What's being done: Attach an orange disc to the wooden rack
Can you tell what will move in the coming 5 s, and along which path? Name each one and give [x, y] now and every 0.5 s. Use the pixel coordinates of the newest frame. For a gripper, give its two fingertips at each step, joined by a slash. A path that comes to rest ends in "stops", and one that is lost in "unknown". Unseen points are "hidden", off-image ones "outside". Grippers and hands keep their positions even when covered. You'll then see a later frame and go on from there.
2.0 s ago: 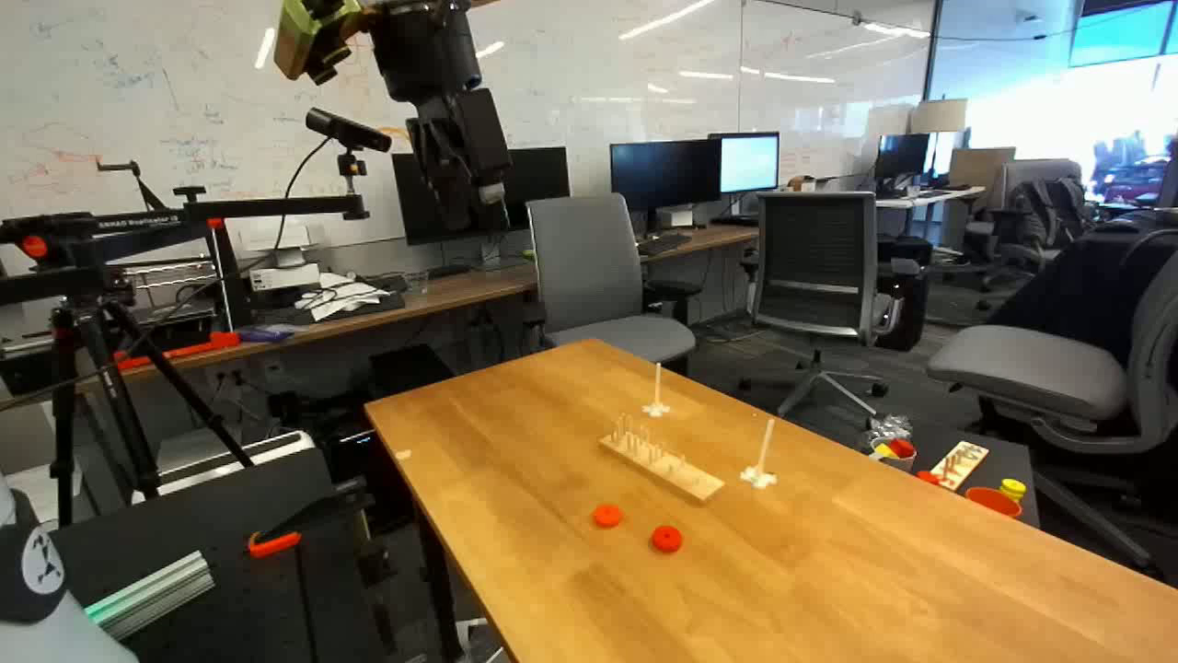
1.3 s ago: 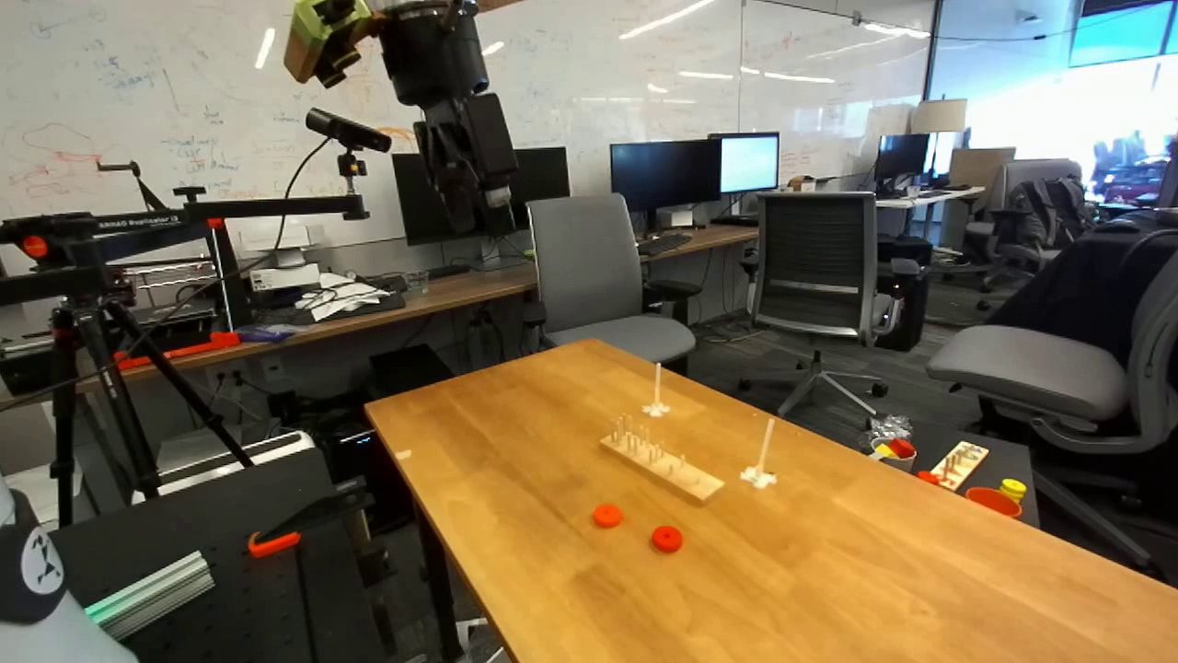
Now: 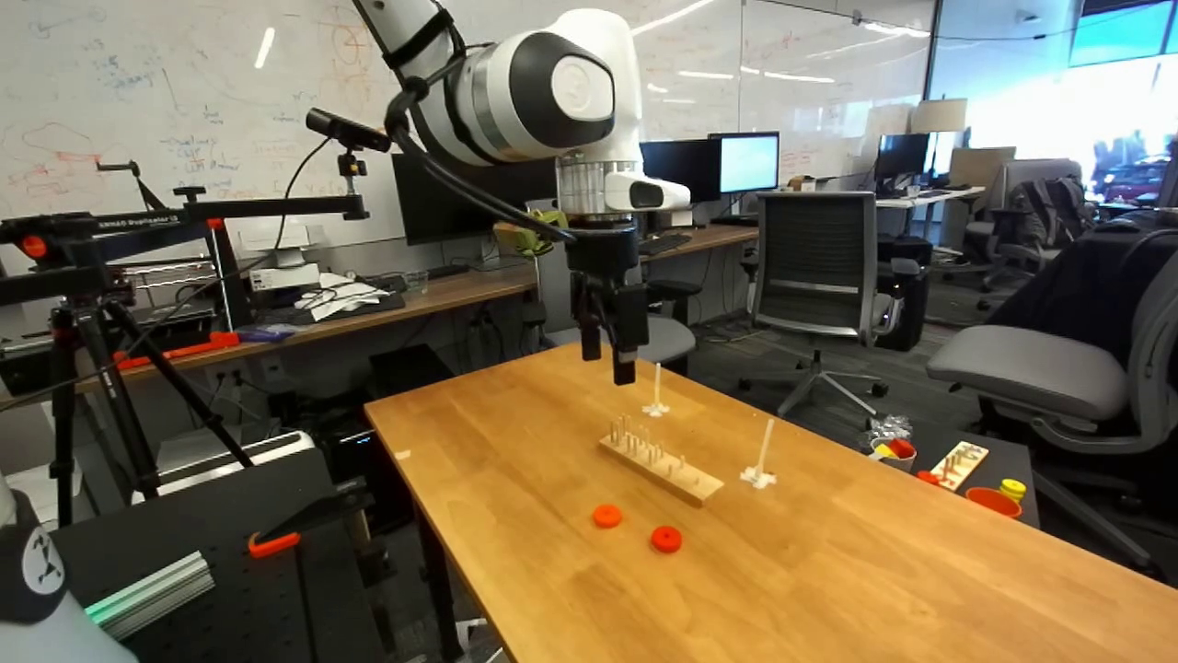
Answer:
orange disc: [607, 516] [607, 516] [607, 516] [610, 508] [620, 501] stops
gripper: [625, 383]/[593, 361] [607, 470]/[584, 435] [613, 506]/[593, 471] [615, 513]/[596, 479] [619, 520]/[602, 485] [619, 519]/[602, 483] [641, 518]/[622, 484] [619, 502]/[600, 471] [635, 506]/[614, 475] [638, 520]/[618, 488] [635, 519]/[621, 494]

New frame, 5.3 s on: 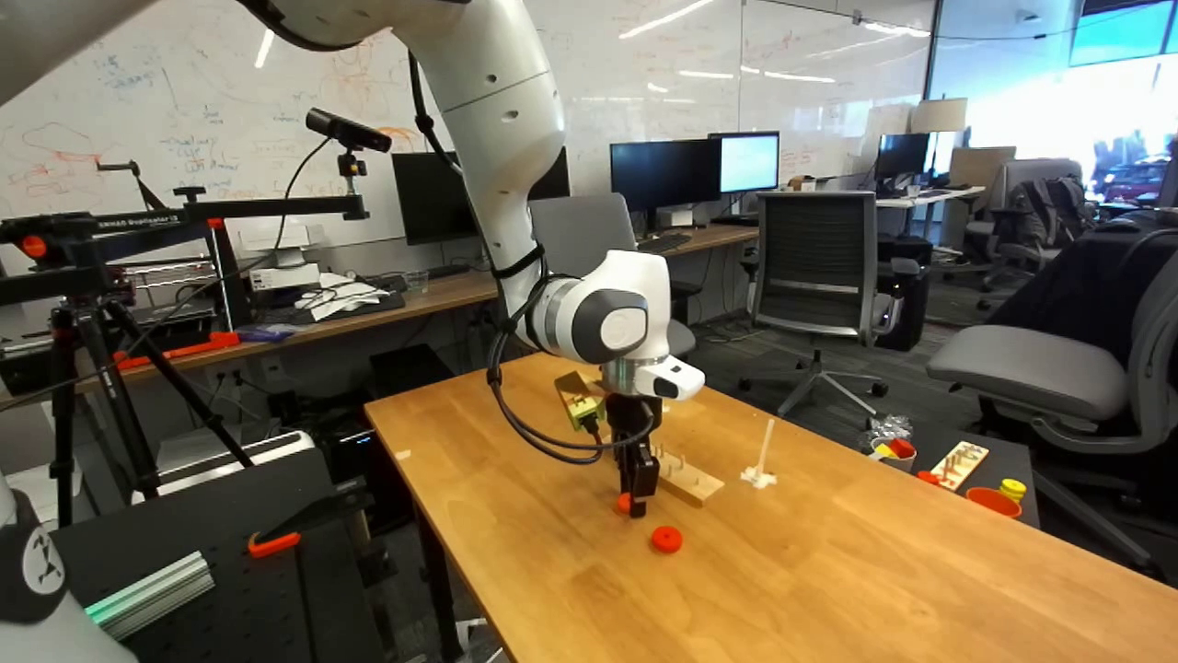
orange disc: [630, 503] [634, 502] [653, 488] [670, 467] [677, 451] [672, 459] [670, 462] [672, 467] stops
gripper: [637, 513]/[628, 497] [642, 512]/[633, 496] [661, 498]/[652, 482] [678, 475]/[668, 460] [685, 460]/[675, 447] [678, 467]/[668, 453] [678, 469]/[668, 455] [679, 476]/[670, 462] [685, 481]/[667, 456] [701, 432]/[676, 407] [685, 366]/[650, 352]

